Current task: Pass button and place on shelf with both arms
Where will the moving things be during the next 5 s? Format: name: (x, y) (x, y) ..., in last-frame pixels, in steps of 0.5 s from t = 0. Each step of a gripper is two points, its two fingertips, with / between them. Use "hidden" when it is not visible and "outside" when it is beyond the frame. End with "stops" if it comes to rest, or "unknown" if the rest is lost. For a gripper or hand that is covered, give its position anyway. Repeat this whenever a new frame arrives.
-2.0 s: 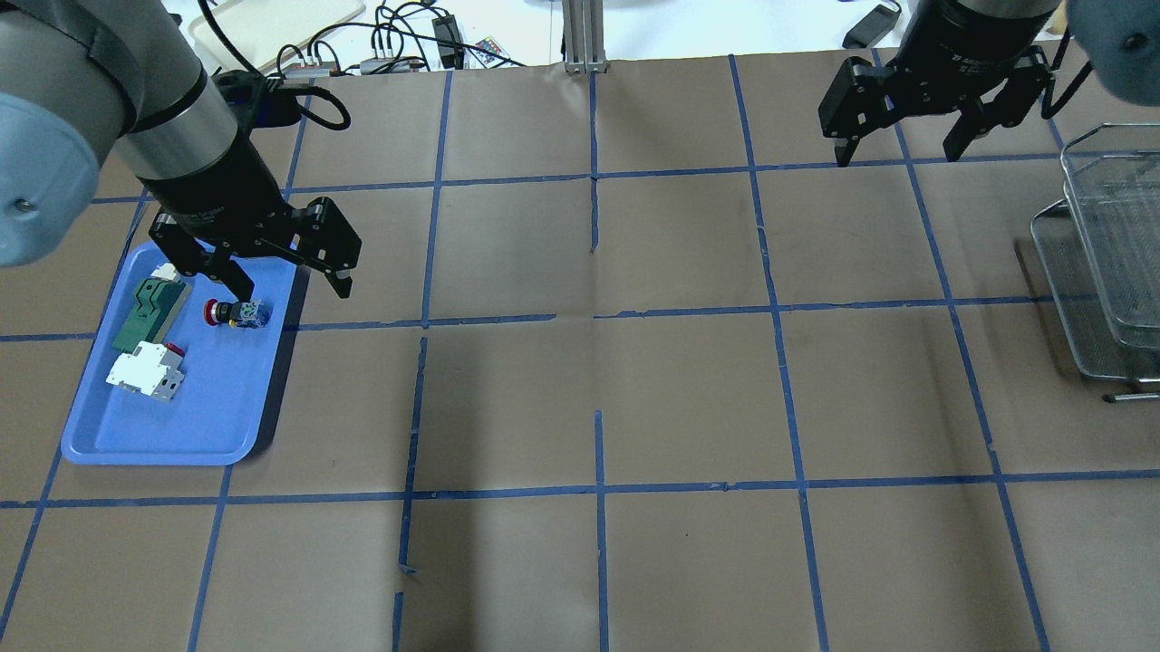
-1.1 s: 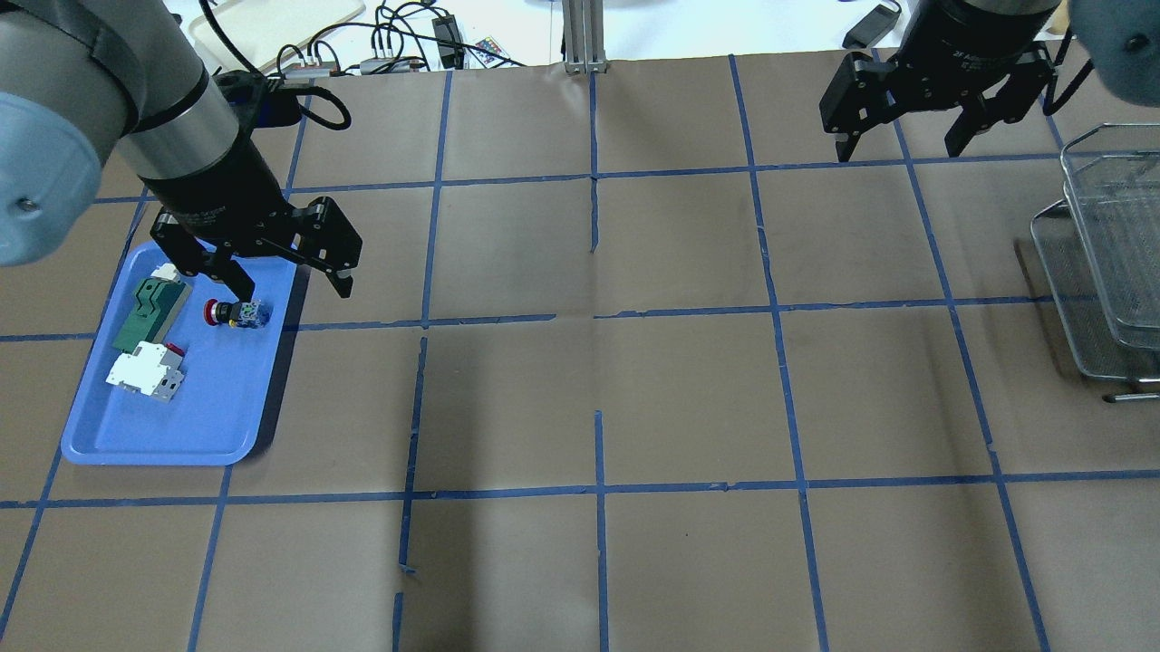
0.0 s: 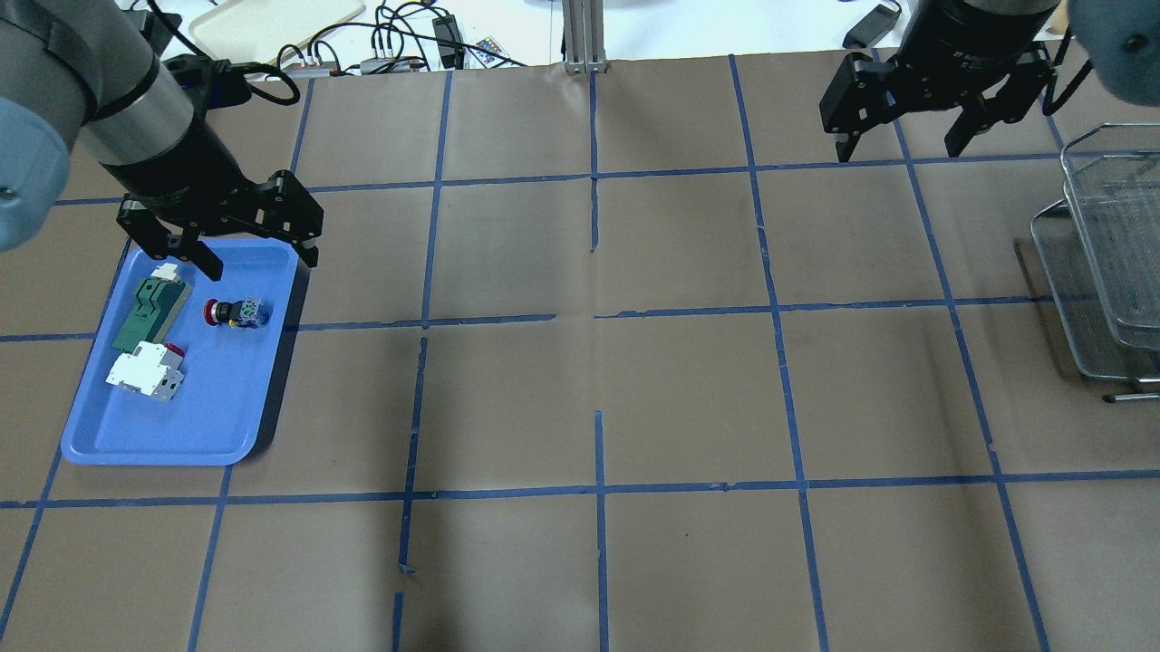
robot's left gripper: (223, 274)/(310, 261) (105, 274)/(187, 236) (85, 305)/(139, 244) (123, 313)/(152, 251) (166, 319)/(186, 261) (181, 322)/(194, 264) (197, 328)/(208, 272) (206, 335)/(217, 280) (212, 334)/(222, 281) (222, 329)/(229, 294) (224, 324)/(229, 299)

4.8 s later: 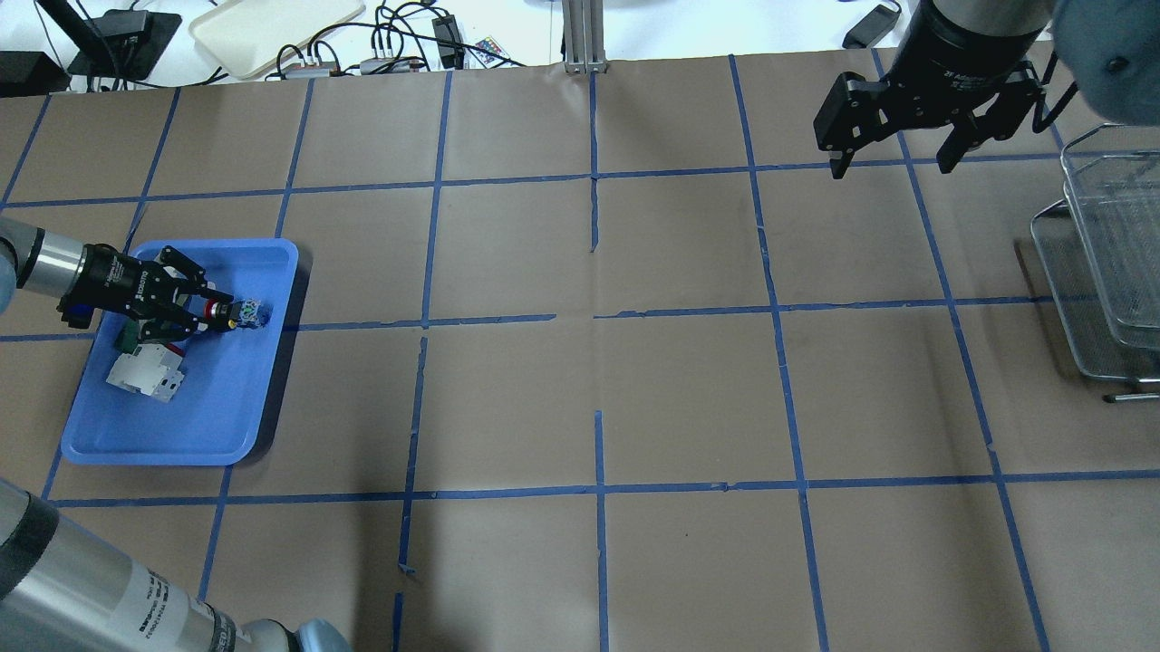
red push button: (234, 315) (229, 300) (297, 264) (373, 227) (502, 210) (586, 201) (619, 206) (648, 211) (665, 215) stops
robot's left gripper: (225, 325)/(230, 301) (221, 316)/(227, 291) (259, 276)/(266, 249) (362, 242)/(368, 213) (490, 230)/(491, 202) (577, 223)/(574, 195) (613, 225)/(610, 196) (633, 233)/(630, 203) (654, 240)/(651, 210) stops
robot's right gripper: (840, 170)/(938, 165) (840, 170)/(938, 164) (840, 161)/(939, 153) (840, 154)/(939, 144) (827, 152)/(918, 126) (806, 182)/(860, 123) (803, 234)/(813, 160) (746, 251)/(738, 179) (720, 243)/(709, 173) (711, 252)/(706, 183) (689, 260)/(688, 191)

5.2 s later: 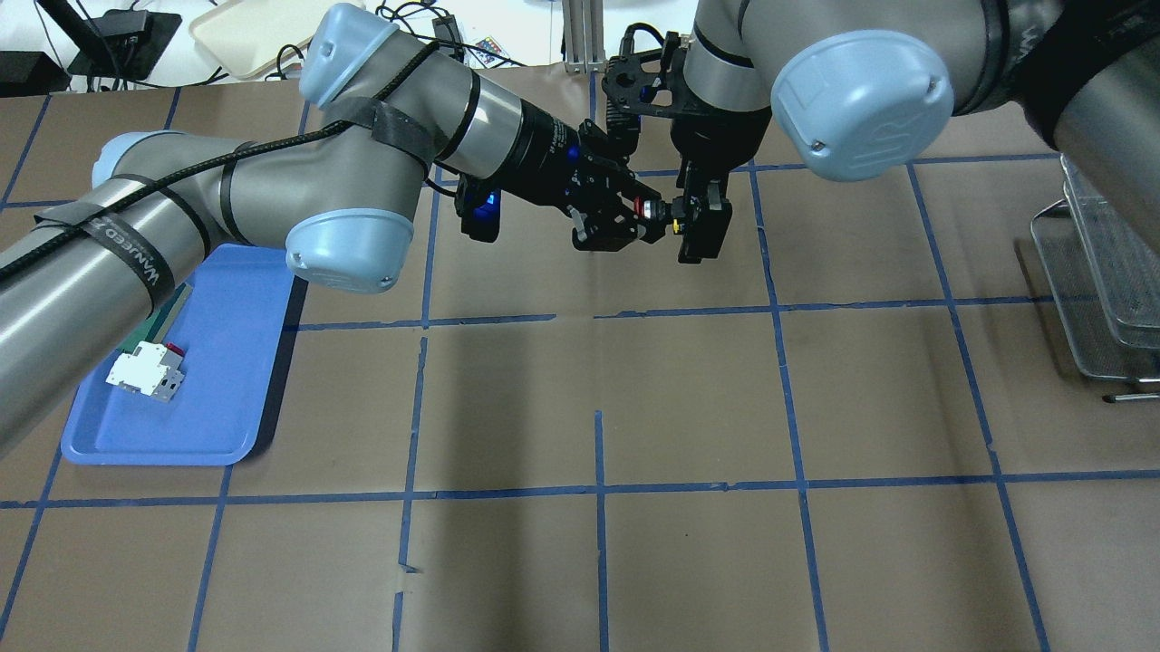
red push button: (674, 216) (674, 214) (674, 212) (676, 208) (671, 207) (696, 194) (848, 154) (1029, 127) hidden hidden hidden
robot's left gripper: (660, 236)/(656, 206) (662, 233)/(659, 202) (663, 233)/(659, 202) (665, 230)/(660, 199) (664, 231)/(653, 176) (611, 207)/(603, 152) (448, 202)/(459, 141) (242, 242)/(305, 193) (174, 245)/(263, 210) (209, 263)/(301, 243) (239, 275)/(330, 267)
robot's right gripper: (689, 259)/(687, 190) (690, 253)/(689, 192) (689, 235)/(688, 204) (686, 230)/(685, 199) (686, 229)/(684, 198) (708, 220)/(707, 188) (861, 169)/(859, 138) (1089, 152)/(1084, 120) outside outside outside

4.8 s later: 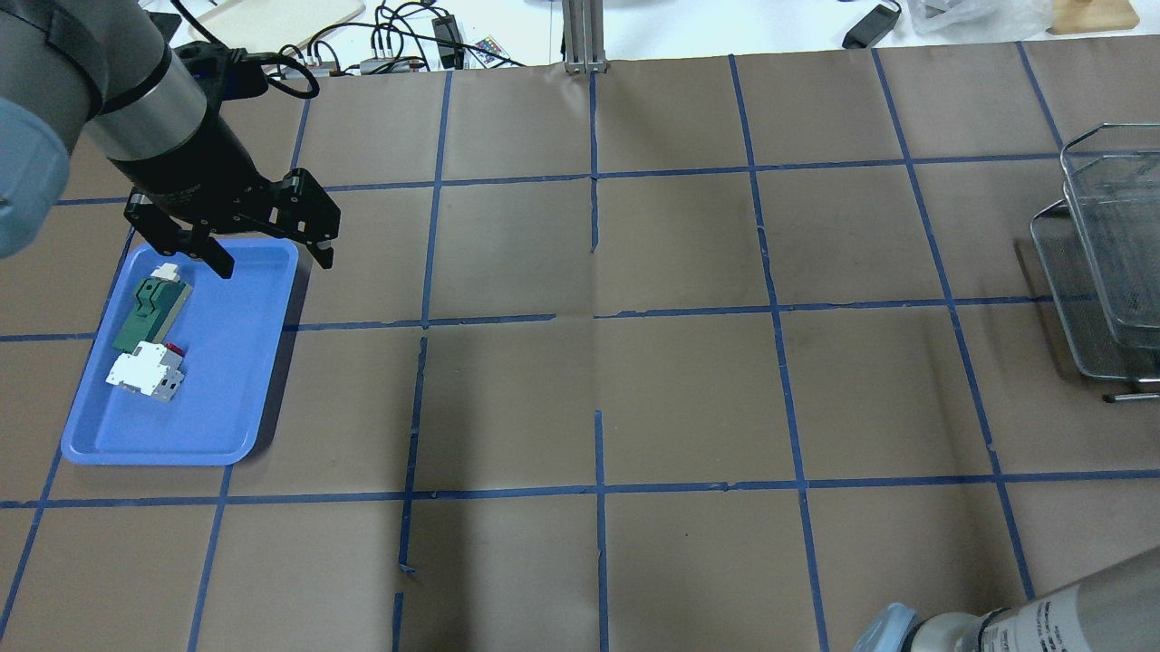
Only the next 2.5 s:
robot's left gripper: (234, 270)/(325, 261) (240, 277)/(331, 270) (238, 282)/(330, 273) (236, 281)/(329, 273) (235, 286)/(328, 279) (234, 293)/(328, 286)
robot's right gripper: outside outside (1115, 183)/(1132, 123) (889, 173)/(941, 117) (828, 165)/(918, 141) (829, 169)/(927, 161)

